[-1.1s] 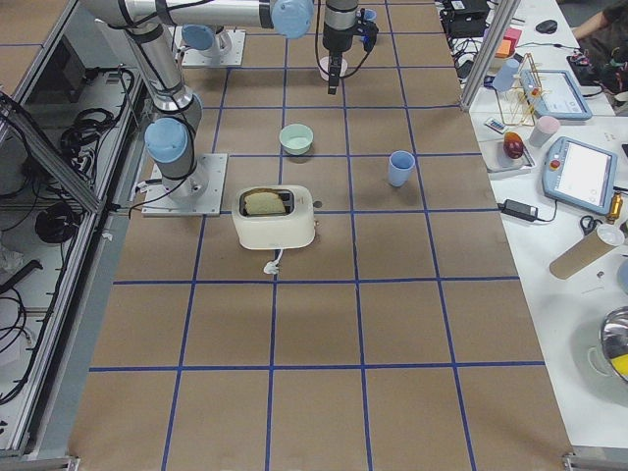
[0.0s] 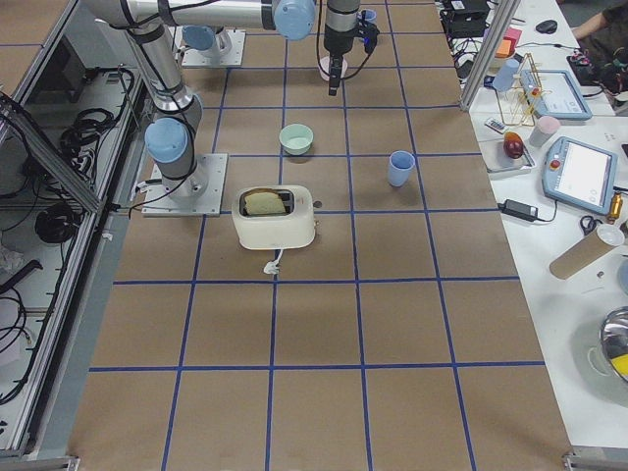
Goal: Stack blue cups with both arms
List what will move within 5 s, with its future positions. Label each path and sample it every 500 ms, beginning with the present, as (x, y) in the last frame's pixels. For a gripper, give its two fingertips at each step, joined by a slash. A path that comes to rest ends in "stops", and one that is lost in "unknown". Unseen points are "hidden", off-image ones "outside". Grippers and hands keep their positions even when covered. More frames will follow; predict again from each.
blue cup: (400, 168) (400, 168) (400, 168) (400, 168) (400, 168) (400, 168) (400, 168) (400, 168) (400, 167) (397, 161) (394, 155)
blue cup: (367, 23) (367, 23) (367, 23) hidden hidden hidden hidden hidden (331, 93) stops
left gripper: outside outside (368, 24)/(368, 19) (371, 24)/(371, 20) (364, 39)/(364, 35) (347, 68)/(347, 64) (345, 70)/(345, 65) (345, 69)/(345, 64) (344, 69)/(344, 63) outside outside
right gripper: (333, 95)/(333, 88) (333, 95)/(333, 88) (333, 95)/(333, 89) (335, 98)/(336, 91) (357, 112)/(357, 104) (396, 137)/(396, 128) (401, 155)/(401, 145) (404, 172)/(402, 162) (404, 183)/(403, 173) (401, 174)/(400, 165) (397, 164)/(397, 156)

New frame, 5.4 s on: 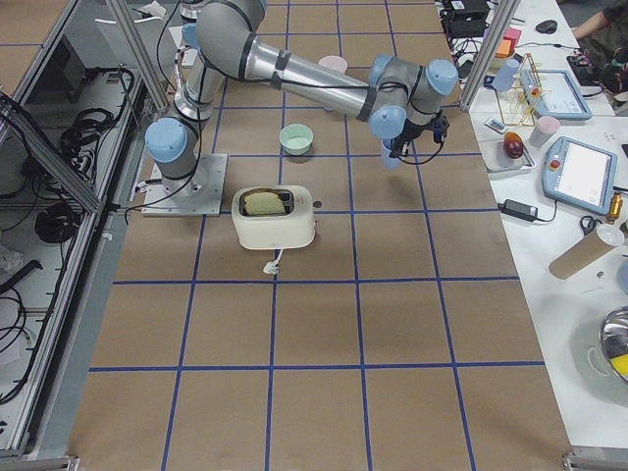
blue cup: (392, 151) (364, 99) (344, 68) (338, 69) (332, 70) (331, 74) (331, 79) stops
right gripper: (394, 157)/(394, 150) (364, 101)/(365, 95) (343, 66)/(344, 61) (336, 66)/(337, 60) (330, 65)/(331, 59) (338, 70)/(339, 64) (347, 75)/(348, 69) (356, 81)/(357, 74) (364, 91)/(365, 84) (359, 89)/(360, 82) (355, 87)/(356, 80)

